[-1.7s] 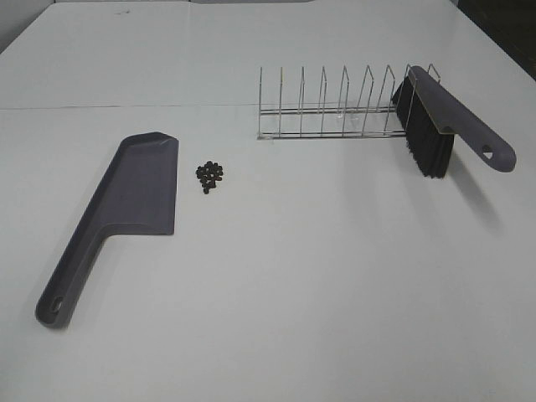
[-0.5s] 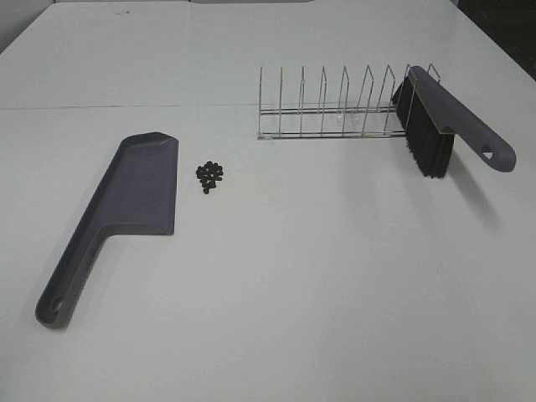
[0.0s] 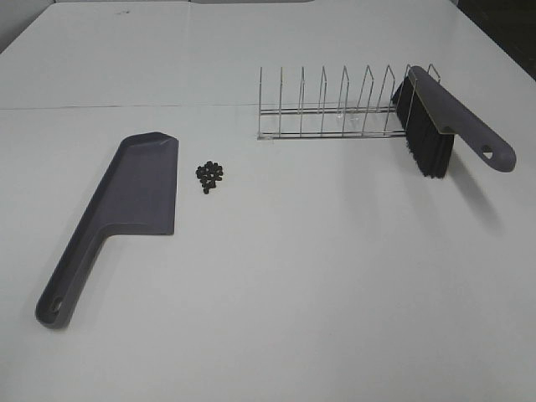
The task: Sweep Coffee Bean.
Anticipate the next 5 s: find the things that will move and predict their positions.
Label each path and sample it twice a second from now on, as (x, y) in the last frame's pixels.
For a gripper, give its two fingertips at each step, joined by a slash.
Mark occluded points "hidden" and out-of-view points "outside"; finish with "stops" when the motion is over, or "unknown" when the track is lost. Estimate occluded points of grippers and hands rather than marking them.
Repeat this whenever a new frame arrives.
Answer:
left gripper: outside outside outside outside outside outside outside outside outside (0, 227)/(32, 217) (0, 249)/(71, 242)

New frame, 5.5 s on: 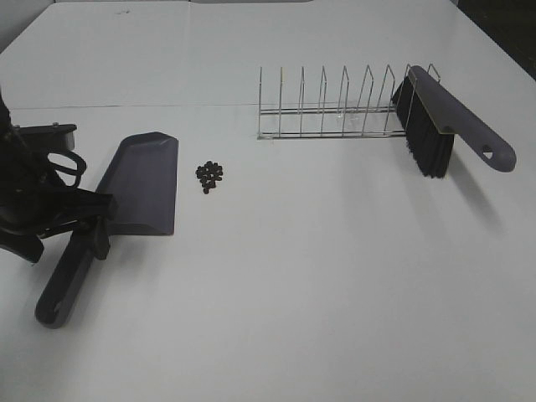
gray dustpan: (120, 212) (120, 212) (121, 212) (118, 211) (114, 183) stops
left gripper: (37, 262)/(104, 259) (47, 271)/(109, 271) (65, 268)/(92, 271) (62, 266)/(88, 269) (56, 243)/(85, 245) stops
right gripper: outside outside outside outside outside outside outside (523, 121)/(534, 117) (478, 69)/(523, 66) (441, 58)/(496, 55) (426, 82)/(475, 78)

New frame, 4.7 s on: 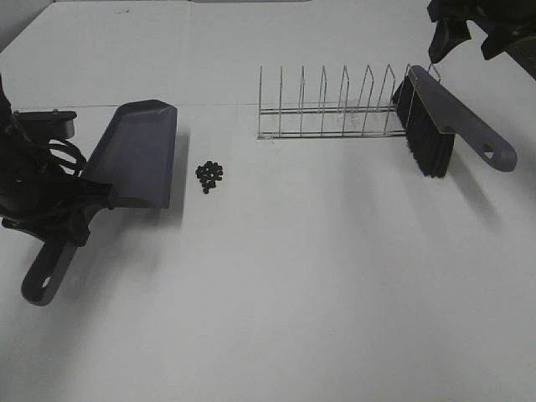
gray dustpan: (114, 183) (114, 183) (114, 183) (114, 183) (113, 186) (109, 200) (116, 214) (124, 216) stops
gray brush with black bristles: (444, 123) (444, 123) (446, 122) (454, 99) (475, 54) (491, 48) (436, 113) (340, 167) (270, 180) (220, 190) (210, 156)
dark coffee beans: (209, 175) (209, 175) (209, 175) (209, 175) (209, 175) (209, 175) (209, 175) (209, 175) (209, 175) hidden (122, 209)
left gripper: (54, 244)/(83, 245) (54, 244)/(83, 245) (54, 244)/(82, 245) (54, 244)/(82, 245) (52, 246)/(80, 248) (48, 257)/(76, 259) (57, 270)/(84, 272) (67, 273)/(94, 275) stops
right gripper: (433, 63)/(486, 59) (422, 91)/(470, 88) (424, 112)/(457, 108) (434, 101)/(459, 96) (452, 59)/(480, 54) (467, 54)/(498, 49) (408, 117)/(439, 111) (313, 168)/(339, 162) (243, 185)/(267, 178) (193, 197)/(219, 189) (184, 170)/(214, 161)

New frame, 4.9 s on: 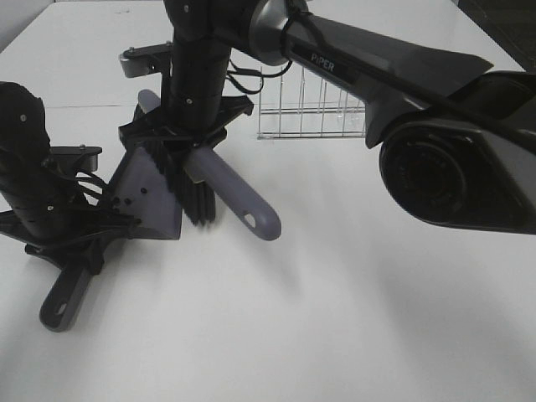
gray dustpan: (126, 214) (126, 214) (126, 214) (126, 214) (126, 214) (126, 214) (127, 214) (127, 214) (127, 214) (141, 215) (155, 215)
gray brush with black bristles: (197, 166) (296, 92) (394, 55) (473, 112) (482, 128) (469, 127) (459, 127) (454, 127) (448, 126) stops
dark coffee beans: (121, 209) (122, 211) (122, 213) (122, 213) (122, 213) (122, 213) (122, 213) (123, 213) (123, 213) (136, 214) (150, 215)
left gripper: (70, 271)/(97, 274) (70, 271)/(97, 274) (70, 271)/(97, 274) (70, 271)/(97, 274) (70, 271)/(97, 274) (71, 271)/(98, 274) (71, 271)/(98, 274) (71, 271)/(98, 274) (71, 271)/(98, 274) (82, 270)/(122, 272) (93, 268)/(147, 270)
right gripper: (172, 181)/(201, 172) (267, 98)/(297, 90) (363, 55)/(393, 49) (446, 119)/(475, 113) (455, 136)/(484, 130) (444, 132)/(471, 126) (431, 128)/(463, 122) (418, 118)/(464, 114) (405, 108)/(466, 106) (400, 100)/(463, 98) (396, 91)/(461, 90)

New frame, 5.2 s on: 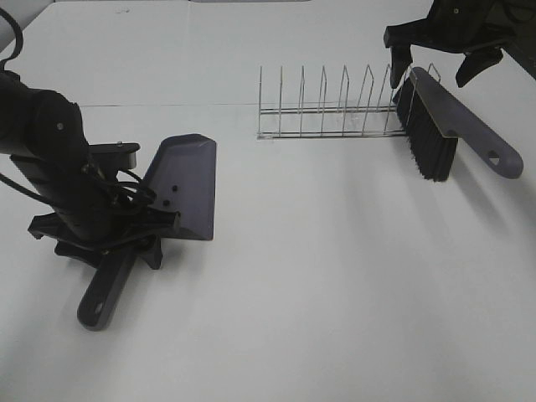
left gripper: (97, 267)/(157, 269) (70, 226)/(139, 233) outside outside outside outside outside outside outside outside outside
right gripper: (394, 88)/(460, 86) (407, 67)/(479, 66) (470, 169)/(508, 169) (533, 273)/(534, 273) outside outside outside outside outside outside outside

